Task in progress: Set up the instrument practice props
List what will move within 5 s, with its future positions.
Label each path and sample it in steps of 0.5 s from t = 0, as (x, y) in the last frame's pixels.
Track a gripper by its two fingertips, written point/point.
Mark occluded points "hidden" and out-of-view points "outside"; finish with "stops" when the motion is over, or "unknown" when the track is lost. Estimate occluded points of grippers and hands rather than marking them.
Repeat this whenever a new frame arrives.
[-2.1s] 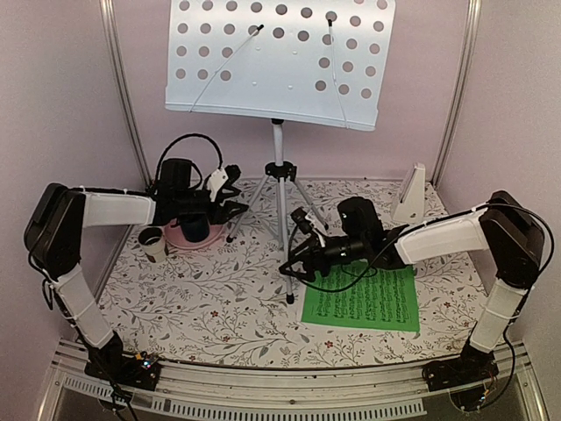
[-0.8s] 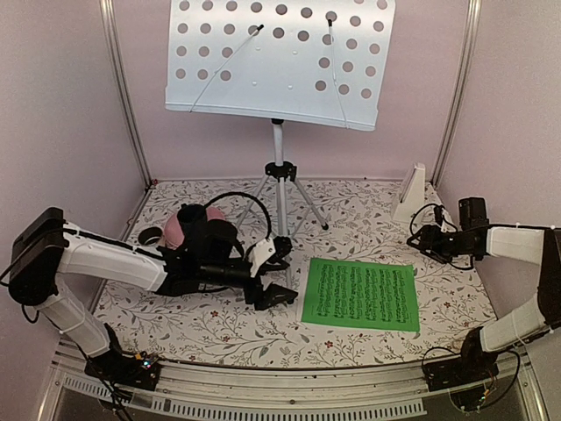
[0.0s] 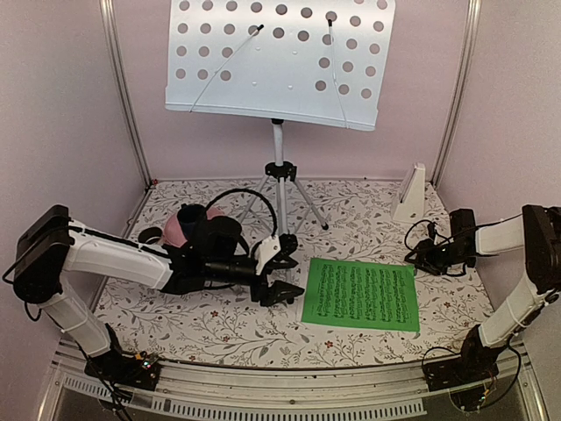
green sheet music: (361, 295) (361, 295) (360, 296) (362, 294) (365, 291) (364, 288) (363, 277) (361, 266) (369, 256) (386, 255) (383, 266)
robot's left gripper: (297, 267)/(303, 293) (297, 267)/(302, 292) (286, 262)/(293, 285) (283, 260)/(290, 282) (289, 262)/(294, 282) (295, 265)/(299, 286) (297, 262)/(301, 284) (317, 234)/(320, 269) (299, 225)/(306, 264) (306, 222)/(311, 259) (312, 271)/(314, 308)
robot's right gripper: (406, 259)/(416, 265) (406, 261)/(413, 265) (407, 264)/(407, 265) (411, 256)/(411, 256) (412, 245)/(412, 245) (410, 239)/(410, 239) (411, 232)/(411, 232) (397, 219)/(397, 219) (408, 209)/(408, 209) (421, 210)/(421, 209) (423, 209)/(423, 209)

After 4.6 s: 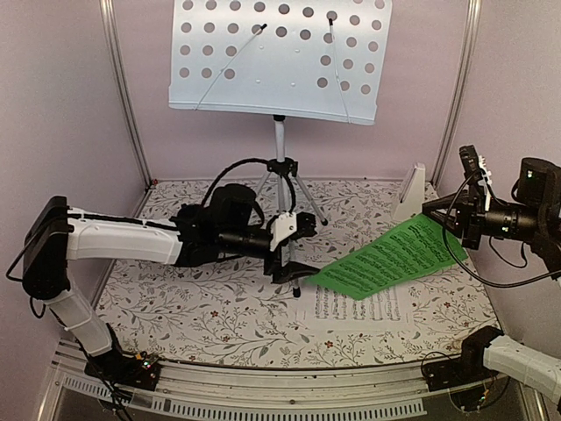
green sheet music: (392, 256) (380, 269) (382, 274) (355, 282) (338, 284) (349, 276) (354, 252) (358, 224) (344, 191) (325, 184) (317, 182)
robot's left gripper: (315, 236)/(317, 272) (309, 275)/(312, 306) (314, 272)/(314, 272) (315, 238)/(315, 238) (318, 239)/(318, 239) (321, 221)/(321, 221) (320, 221)/(320, 221) (289, 192)/(310, 226) (264, 177)/(280, 207) (279, 176)/(279, 177) (275, 173)/(275, 173)
robot's right gripper: (422, 209)/(422, 209) (423, 209)/(423, 209) (422, 210)/(424, 202) (389, 188)/(396, 169) (357, 223)/(373, 204) (343, 239)/(364, 225) (341, 253)/(350, 246) (373, 214)/(373, 213) (384, 178)/(384, 178) (375, 178)/(377, 171) (345, 161)/(352, 148)

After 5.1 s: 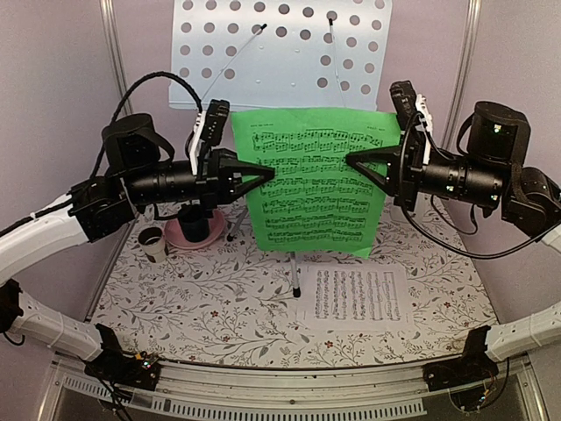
green sheet music: (315, 180) (326, 109) (338, 61) (334, 49) (327, 49) (329, 48) (324, 37) (316, 26) (313, 23) (310, 20) (274, 33)
robot's left gripper: (273, 171)/(273, 171) (225, 98)/(241, 111) (207, 36)/(233, 45) (222, 37)/(246, 48) (230, 45)/(243, 53) (239, 52)/(240, 52) (236, 50)/(236, 50) (234, 47)/(234, 47) (230, 46)/(230, 46) (234, 47)/(234, 47) (238, 47)/(238, 47)
robot's right gripper: (346, 158)/(347, 155) (370, 74)/(370, 73) (381, 28)/(381, 28) (383, 8)/(384, 8) (370, 10)/(370, 10) (371, 11)/(372, 11) outside outside outside outside outside

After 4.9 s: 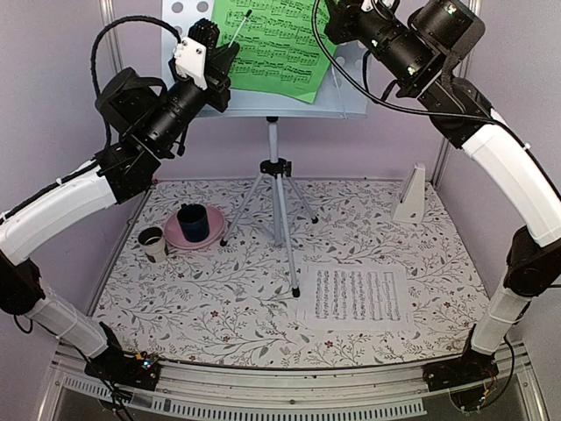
green sheet music: (276, 33) (254, 34) (247, 41) (237, 36) (232, 39) (233, 43) (232, 45) (232, 47) (231, 47) (230, 48) (227, 51)
robot's left gripper: (237, 47)/(238, 47) (243, 49)/(243, 49) (246, 49)/(246, 49) (247, 49)/(247, 49) (247, 49)/(247, 49) (246, 48)/(249, 50) (240, 59)/(266, 82) (196, 62)/(222, 80) (155, 41)/(195, 46) (167, 34)/(194, 35) (170, 32)/(187, 32)
robot's right gripper: outside outside outside outside outside (275, 2)/(278, 1) (273, 4)/(279, 1) (277, 1)/outside outside (285, 1)/outside (288, 1)/outside

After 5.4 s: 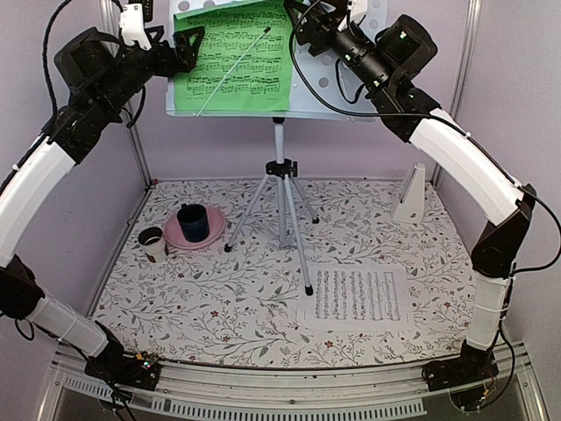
robot's left gripper: (164, 30)/(202, 31) (165, 8)/(204, 8) outside outside outside (138, 45)/(177, 47) (142, 132)/(175, 135) (208, 205)/(232, 214) (227, 224)/(246, 231) (236, 214)/(253, 220) (258, 266)/(266, 274)
robot's right gripper: (287, 3)/outside (286, 4)/outside (284, 8)/(307, 0) (282, 9)/outside (285, 1)/outside (304, 9)/outside (335, 93)/(359, 79) (339, 195)/(358, 184) (352, 228)/(367, 225) (389, 246)/(406, 253) (399, 262)/(413, 271)

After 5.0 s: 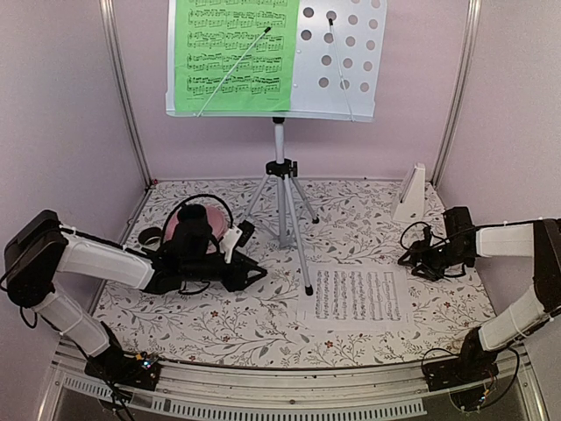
white sheet music: (356, 296) (356, 296) (356, 295) (355, 291) (352, 284) (352, 283) (352, 283) (347, 278) (342, 271) (354, 271) (371, 272)
robot's left gripper: (258, 266)/(266, 274) (282, 303)/(286, 318) (299, 319)/(297, 335) (311, 317)/(309, 324) (324, 322)/(324, 322) (322, 313)/(321, 321) (316, 319)/(314, 327) (322, 321)/(322, 321) (344, 318)/(344, 318) (358, 319)/(358, 319) (378, 316)/(378, 316)
robot's right gripper: (399, 262)/(413, 271) (396, 265)/(407, 274) (396, 262)/(408, 272) (400, 251)/(411, 263) (403, 243)/(415, 257) (401, 245)/(412, 260) (400, 244)/(411, 260) (405, 242)/(415, 259) (408, 237)/(418, 254) (408, 231)/(418, 246) (410, 217)/(419, 232)

